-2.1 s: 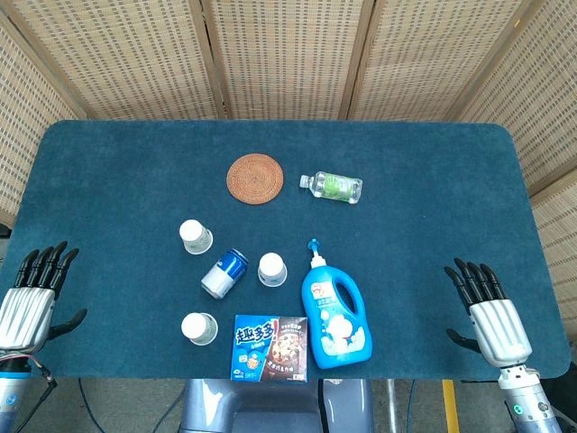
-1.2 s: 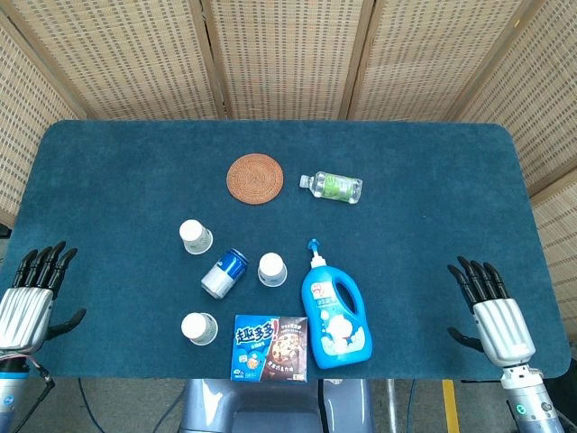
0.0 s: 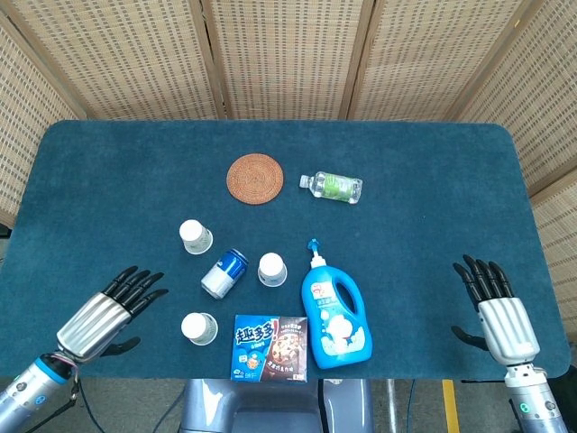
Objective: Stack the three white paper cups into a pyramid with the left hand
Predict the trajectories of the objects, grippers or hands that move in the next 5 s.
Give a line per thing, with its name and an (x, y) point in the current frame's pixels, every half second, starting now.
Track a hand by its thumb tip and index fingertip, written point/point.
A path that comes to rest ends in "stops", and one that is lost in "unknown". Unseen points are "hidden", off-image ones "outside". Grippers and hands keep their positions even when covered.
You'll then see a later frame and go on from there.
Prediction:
white paper cup: (199, 328) (199, 328) (198, 329) (195, 327) (177, 298) (151, 261) (153, 246) (159, 238) (166, 237) stops
left robot hand: (139, 339)/(168, 290) (166, 344)/(197, 306) (178, 343)/(205, 308) (179, 338)/(200, 306) (162, 311)/(178, 277) (137, 275)/(147, 238) (140, 260)/(148, 224) (147, 252)/(154, 217) (153, 251)/(161, 213) (155, 248)/(163, 202) (176, 251)/(188, 200)
right robot hand: (453, 327)/(453, 264) (457, 325)/(463, 262) (460, 324)/(468, 260) stops

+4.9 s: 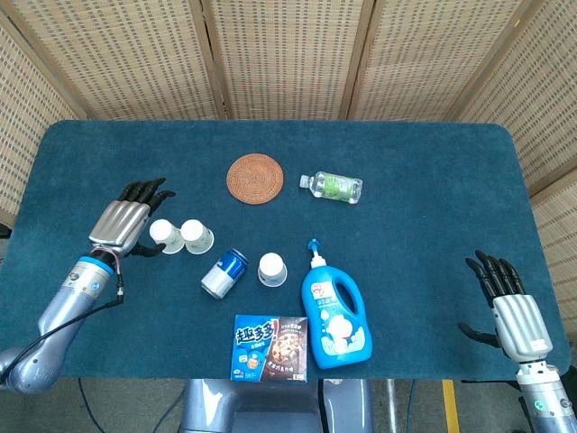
white paper cup: (272, 270) (272, 270) (272, 270) (272, 270) (270, 269) (246, 241) (174, 219) (157, 223) (166, 227) stops
left robot hand: (165, 245)/(175, 194) (220, 272)/(242, 225) (246, 277)/(270, 232) (258, 278)/(281, 241) (257, 277)/(277, 245) (233, 253)/(248, 216) (162, 233)/(169, 195) (144, 238)/(151, 199) (154, 241)/(162, 201) (156, 239)/(164, 196) (143, 239)/(147, 182)
right robot hand: (459, 324)/(466, 260) (465, 322)/(476, 257) (470, 320)/(484, 254) (473, 317)/(489, 251) (474, 317)/(490, 251) (473, 318)/(489, 252) (467, 321)/(480, 255) stops

